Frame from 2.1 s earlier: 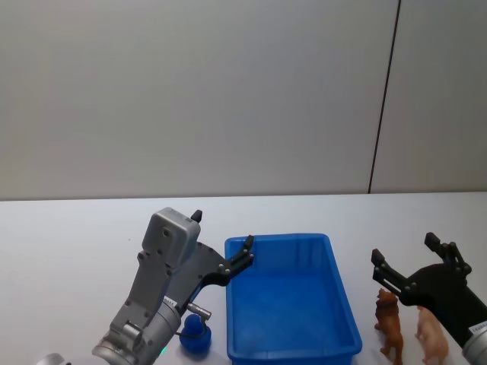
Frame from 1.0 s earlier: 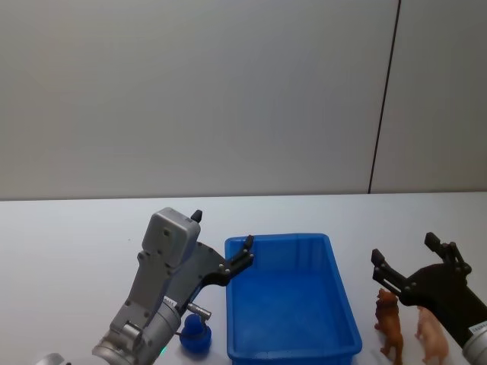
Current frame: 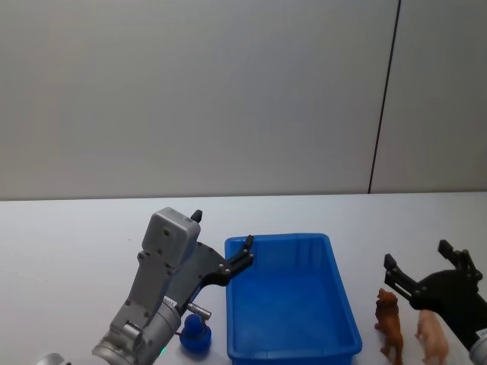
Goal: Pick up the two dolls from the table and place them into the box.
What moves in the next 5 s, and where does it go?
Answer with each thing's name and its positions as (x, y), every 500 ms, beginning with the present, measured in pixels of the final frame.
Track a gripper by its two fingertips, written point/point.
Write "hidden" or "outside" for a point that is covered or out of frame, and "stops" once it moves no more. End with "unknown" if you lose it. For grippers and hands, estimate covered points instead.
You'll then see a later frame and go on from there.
pink toy pig: (431, 335) (431, 335) (431, 335) (431, 335) (431, 335) (431, 330) (432, 303) (398, 277) (352, 291) (305, 316) (277, 330)
robot's right gripper: (387, 260)/(438, 245) (405, 280)/(457, 268) (413, 303)/(465, 292) (412, 323)/(462, 313) (409, 336)/(448, 328) (419, 337)/(438, 333) (424, 310)/(443, 306) (389, 282)/(408, 276) (330, 277)/(348, 268) (308, 280)/(347, 261) (336, 274)/(383, 257)

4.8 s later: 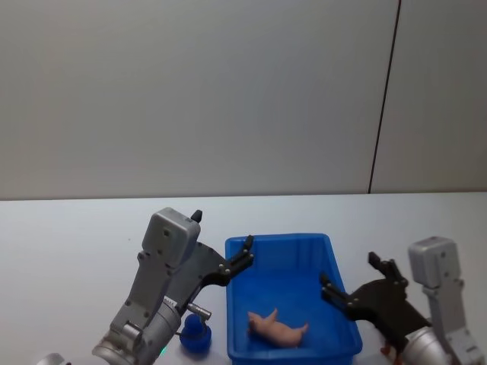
pink toy pig: (277, 330) (277, 330) (277, 330) (277, 330) (277, 330) (277, 330) (277, 330) (277, 330) (272, 331) (267, 332) (267, 332)
brown toy lion: (390, 324) (390, 324) (390, 324) (390, 324) (384, 323) (382, 306) (370, 276) (335, 272) (309, 289) (300, 299) (300, 299)
robot's right gripper: (322, 276)/(368, 257) (355, 279)/(404, 263) (368, 300)/(417, 286) (368, 325)/(414, 312) (368, 335)/(394, 328) (374, 323)/(390, 319) (368, 286)/(384, 280) (328, 268)/(342, 262) (300, 269)/(332, 253) (328, 263)/(375, 246) (357, 264)/(407, 249)

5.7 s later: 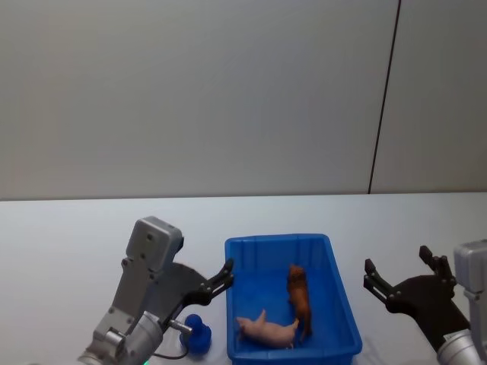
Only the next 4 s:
blue toy duck: (196, 334) (196, 334) (196, 334) (195, 334) (194, 333) (193, 323) (213, 283) (252, 257) (282, 313)
robot's left gripper: (179, 242)/(226, 263) (169, 267)/(214, 286) (164, 283)/(208, 303) (166, 295)/(208, 315) (177, 314)/(201, 325) (185, 309)/(197, 315) (208, 270)/(216, 275) (246, 242)/(257, 251) (264, 228)/(295, 254)

